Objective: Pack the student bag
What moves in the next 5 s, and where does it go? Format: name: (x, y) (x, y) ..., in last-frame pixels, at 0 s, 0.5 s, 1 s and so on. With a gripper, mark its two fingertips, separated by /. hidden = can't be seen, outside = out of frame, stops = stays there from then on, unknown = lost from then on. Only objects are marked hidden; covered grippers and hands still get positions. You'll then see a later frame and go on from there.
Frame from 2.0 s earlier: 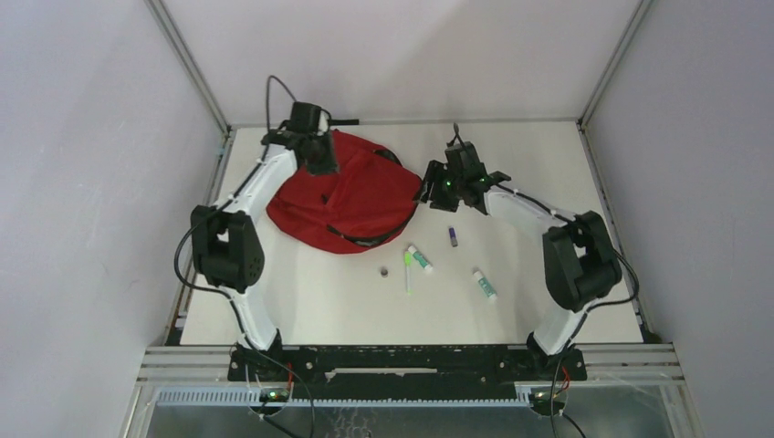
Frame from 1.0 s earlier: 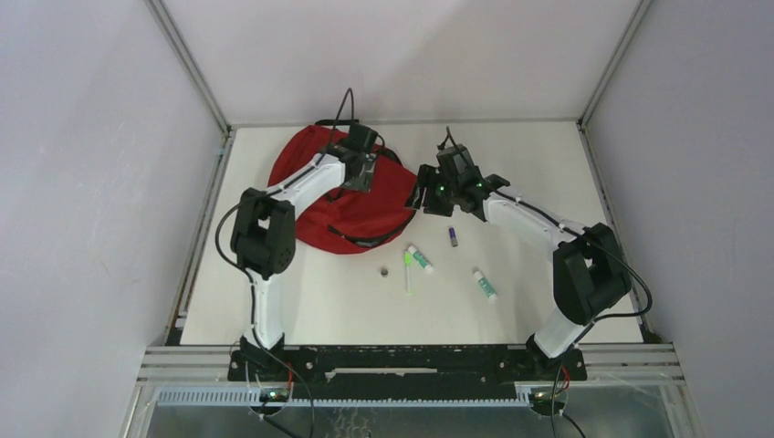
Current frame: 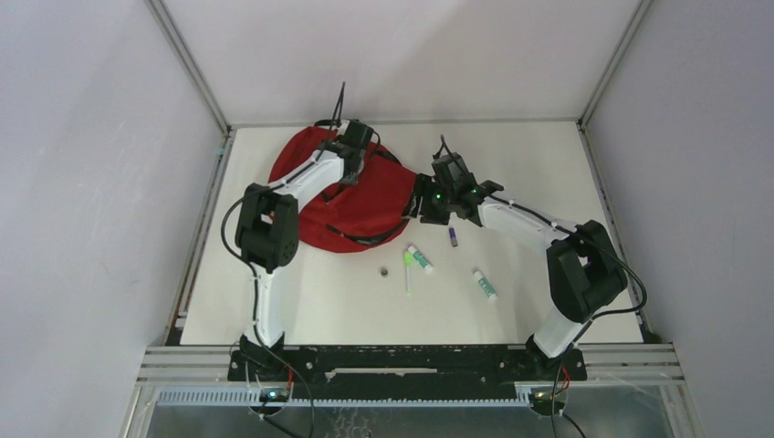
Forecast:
robot's left gripper: (321, 176)/(341, 179) (325, 177)/(345, 179) (330, 177)/(352, 180) (345, 179)/(345, 179) (326, 173)/(326, 173) (321, 174)/(347, 177) (335, 179)/(350, 181) (333, 180)/(334, 180) (315, 170)/(322, 171) (303, 158)/(331, 162) (314, 172)/(343, 179)

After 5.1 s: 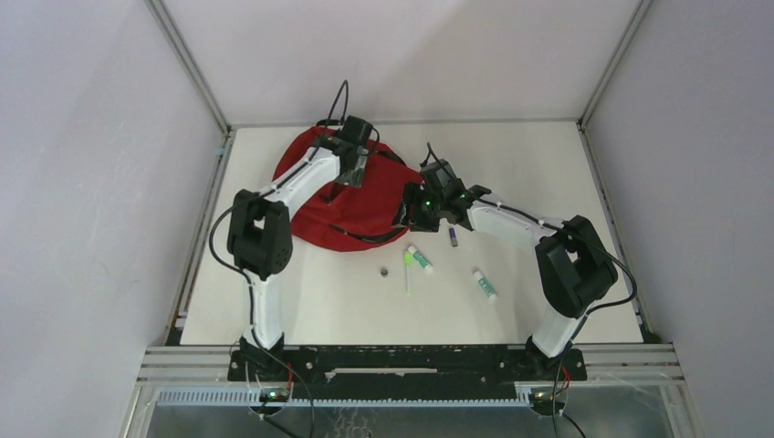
small purple tube: (452, 236) (452, 236) (452, 236) (452, 236) (453, 236) (450, 233) (418, 209) (361, 178) (342, 175) (347, 180) (353, 180)
robot's left gripper: (315, 174)/(344, 182) (317, 182)/(336, 189) (323, 183)/(323, 183) (318, 169)/(318, 169) (326, 179)/(326, 179) (329, 179)/(329, 179) (333, 180)/(333, 180) stops
robot's right gripper: (393, 225)/(410, 228) (393, 225)/(410, 228) (395, 225)/(412, 228) (447, 223)/(466, 226) (450, 238)/(467, 240) (455, 237)/(455, 237) (417, 207)/(417, 207) (356, 173)/(356, 173) (345, 174)/(345, 174) (344, 178)/(356, 184) (404, 206)/(419, 208)

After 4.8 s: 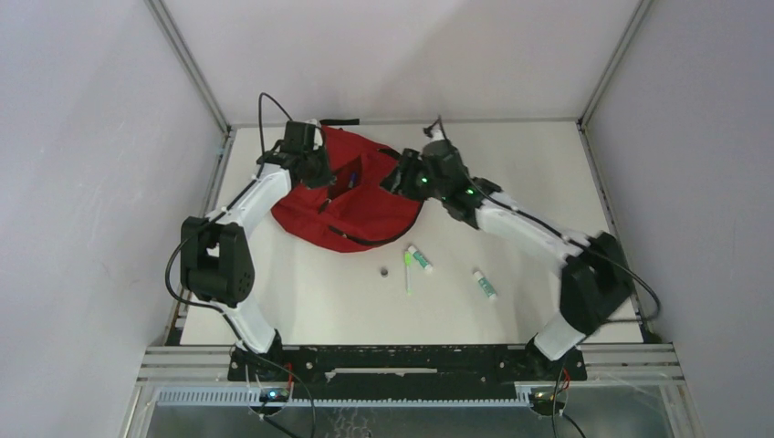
white and green glue stick: (420, 258) (420, 258) (422, 255) (407, 231) (358, 176) (345, 173) (348, 168) stops
robot's right gripper: (381, 185)/(395, 189) (417, 262)/(439, 259) (421, 257)/(427, 255) (411, 223)/(414, 223) (359, 174)/(361, 174) (339, 168)/(352, 175) (370, 189)/(385, 193) (375, 268)/(394, 263) (382, 272)/(394, 268) (386, 270)/(390, 268) (381, 215)/(385, 214)

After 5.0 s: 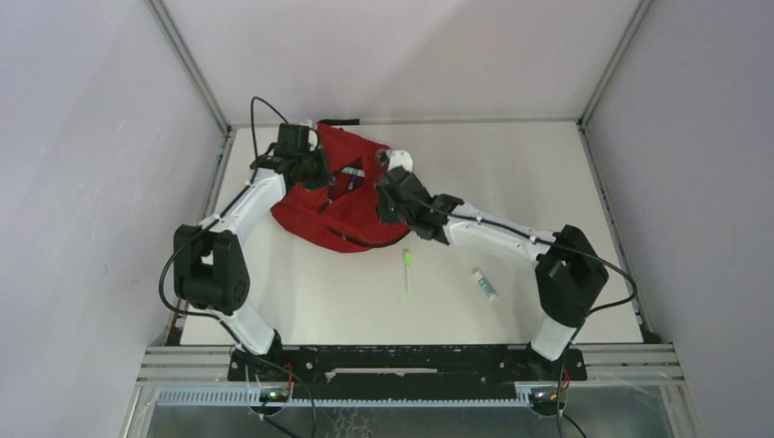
white and lime pen: (408, 271) (408, 271) (408, 271) (408, 271) (408, 271) (405, 245) (374, 207) (353, 183) stops
robot's right gripper: (380, 209)/(384, 208) (352, 177)/(357, 176) (359, 194)/(375, 192) (400, 248)/(422, 246) (403, 259)/(409, 258) (408, 233)/(408, 233) (363, 164)/(363, 164) (350, 177)/(360, 181) (348, 164)/(361, 168) (391, 179)/(410, 183) (393, 177)/(397, 178)

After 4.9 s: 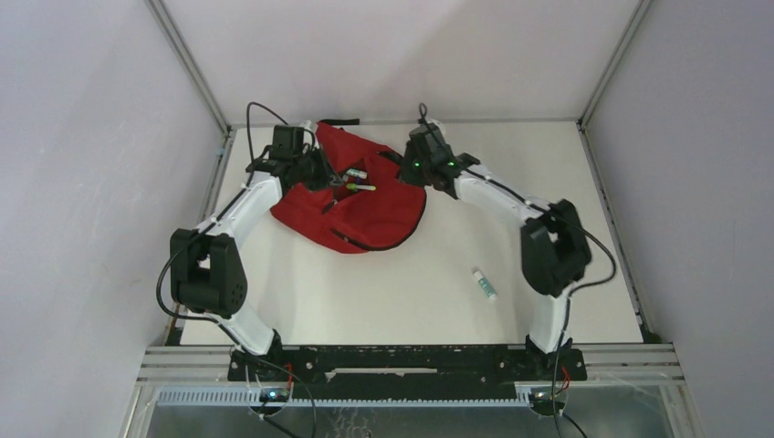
robot's left gripper: (342, 182)/(342, 182) (342, 184)/(342, 184) (341, 183)/(341, 183) (341, 183)/(341, 183) (341, 183)/(341, 183) (341, 183)/(341, 183) (340, 184)/(340, 184) (340, 184)/(340, 184) (339, 183)/(339, 183) (340, 184)/(340, 184) (355, 169)/(355, 169)
robot's right gripper: (398, 177)/(403, 178) (353, 184)/(355, 184) (361, 189)/(374, 190) (370, 184)/(382, 185) (363, 169)/(366, 169) (355, 166)/(356, 166) (364, 175)/(365, 176) (359, 171)/(360, 171) (341, 172)/(354, 179) (359, 159)/(380, 165) (437, 195)/(457, 199)

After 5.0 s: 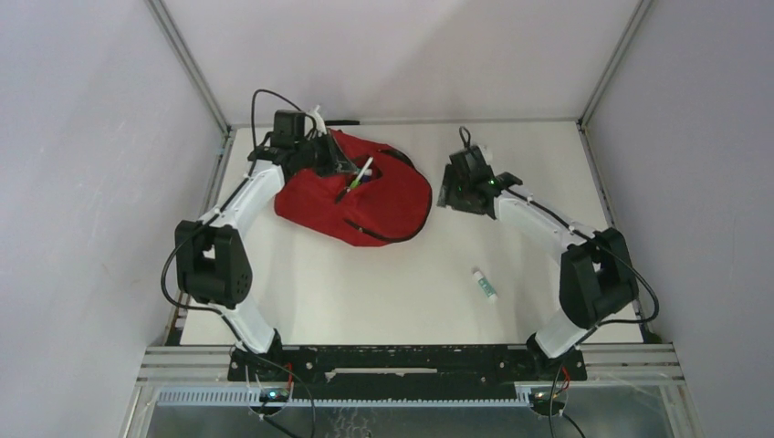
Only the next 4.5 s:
red backpack: (352, 190) (359, 190) (359, 191) (360, 194) (360, 194) (359, 195) (359, 195) (360, 195) (360, 195) (369, 199)
white and lime pen: (359, 177) (365, 175) (364, 178) (365, 189) (362, 190) (364, 193) (365, 192) (365, 191) (365, 191) hidden
white and green glue stick: (485, 284) (485, 284) (479, 287) (437, 245) (378, 194) (367, 183) (368, 185) (368, 185) (368, 185) hidden
robot's left gripper: (356, 168)/(356, 168) (362, 168)/(362, 168) (359, 173)/(359, 173) (357, 185)/(357, 185) (356, 188)/(356, 188) (348, 191)/(359, 187) (336, 188)/(343, 186) (329, 231)/(337, 229) (306, 219)/(315, 215) (319, 216)/(332, 215)
robot's right gripper: (442, 203)/(465, 207) (473, 273)/(501, 278) (478, 285)/(483, 285) (434, 232)/(434, 232) (371, 177)/(371, 177) (355, 189)/(370, 197) (386, 189)/(399, 193) (395, 221)/(411, 222) (376, 248)/(398, 232) (402, 236)/(402, 236)

